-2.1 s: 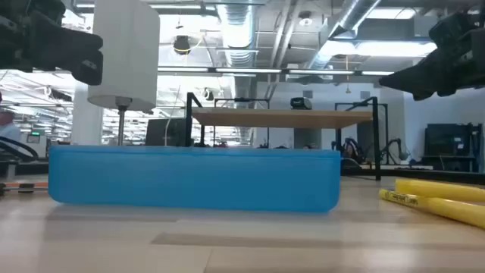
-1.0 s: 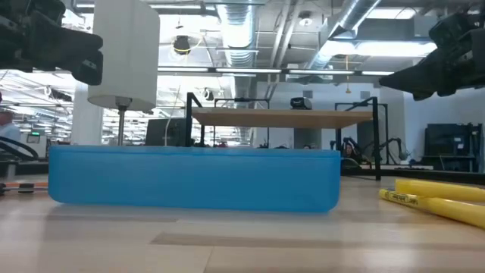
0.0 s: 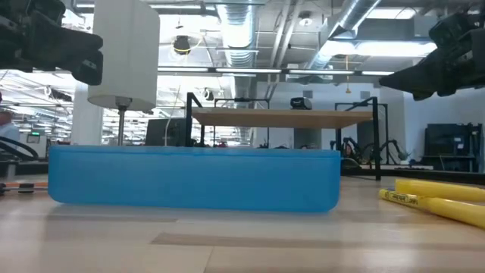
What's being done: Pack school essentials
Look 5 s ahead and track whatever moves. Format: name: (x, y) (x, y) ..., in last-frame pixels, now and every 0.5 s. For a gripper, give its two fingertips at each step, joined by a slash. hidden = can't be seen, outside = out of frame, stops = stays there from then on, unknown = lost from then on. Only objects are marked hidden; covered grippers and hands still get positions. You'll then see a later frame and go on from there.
thick yellow highlighter: (455, 192) (455, 192) (455, 192) (455, 192) (455, 192) (454, 190) (452, 188) (451, 185) (446, 161) (321, 84) (235, 119)
robot's left gripper: (97, 43)/(97, 43) (97, 43)/(97, 43) (98, 34)/(98, 34) (109, 36)/(109, 36) (111, 37)/(111, 37) (115, 41)/(115, 41) (115, 41)/(115, 41) (115, 42)/(115, 42) (116, 42)/(116, 42) (116, 42)/(116, 42) (112, 39)/(112, 39)
robot's right gripper: (380, 83)/(380, 84) (380, 84)/(380, 84) (379, 63)/(378, 64) (385, 14)/(384, 16) outside/(367, 2) (410, 52)/(394, 67) (463, 166)/(431, 166) outside/(460, 217) (462, 174)/(456, 174) (298, 82)/(297, 86) (216, 127)/(218, 129)

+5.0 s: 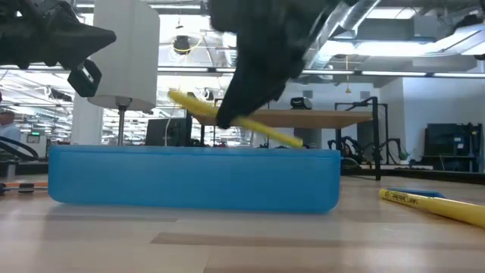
thick yellow highlighter: (235, 119) (218, 162) (218, 190) stops
robot's left gripper: (112, 39)/(112, 39) (110, 35)/(110, 35) (99, 16)/(99, 16) (101, 17)/(101, 17) (105, 15)/(105, 15) (63, 82)/(51, 78) outside outside outside outside outside
robot's right gripper: (216, 127)/(218, 129) (222, 147)/(225, 150) (282, 61)/(280, 72) (320, 15)/(314, 34) (313, 5)/(308, 25) stops

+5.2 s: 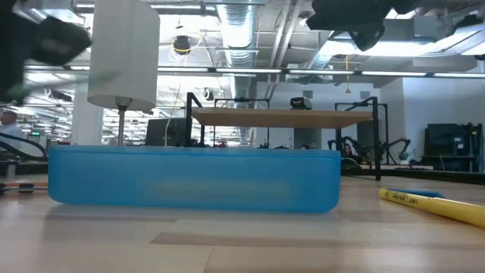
green pencil: (36, 88) (128, 112) (208, 134) hidden hidden hidden hidden hidden hidden hidden hidden
orange pencil: (23, 185) (23, 185) (23, 185) (23, 185) (23, 185) (23, 185) (23, 185) (23, 185) (23, 185) (23, 184) (23, 174)
robot's left gripper: (26, 101)/(25, 101) (169, 99)/(168, 99) (204, 144)/(204, 144) (211, 159)/(202, 161) (178, 102)/(167, 101) (73, 94)/(61, 89) (39, 162)/(33, 160) (22, 170)/(14, 168) (1, 194)/outside (10, 194)/(10, 194) (29, 172)/(29, 172)
robot's right gripper: (314, 7)/(309, 25) (312, 9)/(308, 26) (313, 12)/(309, 29) (314, 15)/(310, 31) (316, 14)/(312, 31) (313, 16)/(310, 33) (307, 21)/(304, 37) stops

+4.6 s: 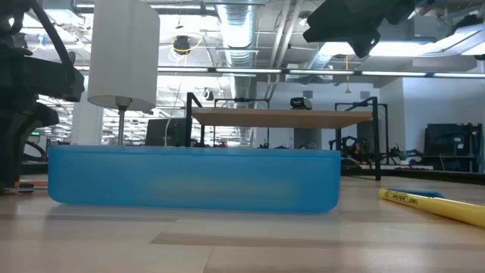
orange pencil: (23, 184) (23, 171) (37, 154) (98, 102) (164, 101) (206, 127) hidden hidden hidden hidden hidden
robot's left gripper: (12, 194)/(11, 194) (28, 171)/(28, 171) (31, 162)/(31, 162) (106, 91)/(106, 91) (174, 105)/(174, 105) (214, 132)/(214, 132) (213, 136)/(208, 136) (167, 61)/(157, 56) (127, 36)/(114, 25) (131, 39)/(120, 30) (131, 39)/(120, 30)
robot's right gripper: (308, 24)/(305, 38) (308, 24)/(305, 38) (304, 31)/(302, 44) (306, 39)/(305, 51) (316, 58)/(314, 69) (319, 67)/(317, 76) (318, 67)/(317, 76) (318, 67)/(317, 76) (309, 66)/(310, 75) stops

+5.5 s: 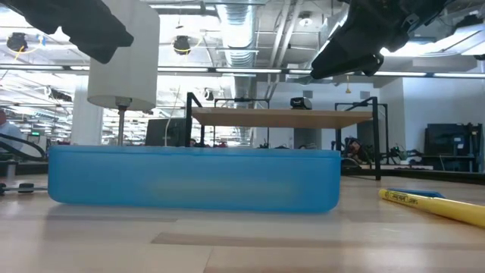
robot's left gripper: (131, 40)/(120, 30) (133, 35)/(122, 24) (133, 34)/(122, 23) (133, 34)/(122, 24) (124, 33)/(111, 22) (130, 30)/(119, 20) (135, 25)/(124, 15) (140, 12)/(130, 1) (137, 15)/(127, 3) (137, 17)/(126, 5) (141, 14)/(131, 4)
robot's right gripper: (312, 68)/(312, 76) (312, 67)/(312, 76) (312, 66)/(312, 76) (312, 67)/(312, 76) (313, 67)/(314, 77) (316, 71)/(316, 79) (316, 70)/(316, 79) (316, 70)/(316, 79) (319, 67)/(319, 75) (327, 76)/(326, 83) (348, 66)/(345, 73)

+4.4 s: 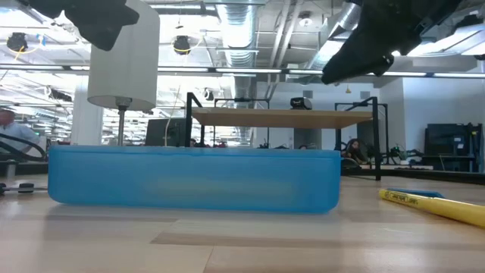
yellow highlighter with black lettering: (443, 207) (443, 207) (443, 207) (443, 207) (443, 207) (443, 207) (443, 207) (442, 207) (429, 206) (415, 203) (415, 200)
robot's left gripper: (137, 17)/(126, 5) (139, 15)/(128, 5) (154, 18)/(145, 10) (137, 5)/outside (129, 10)/outside (129, 11)/outside (129, 10)/outside (127, 9)/outside stops
robot's right gripper: (323, 75)/(323, 82) (341, 63)/(339, 71) (384, 81)/(379, 90) (414, 119)/(408, 127) (391, 123)/(390, 134) (390, 73)/(385, 96) (407, 128)/(401, 144) (451, 197)/(451, 203) (442, 210)/(444, 213) (395, 202)/(399, 202) (465, 196)/(455, 193)

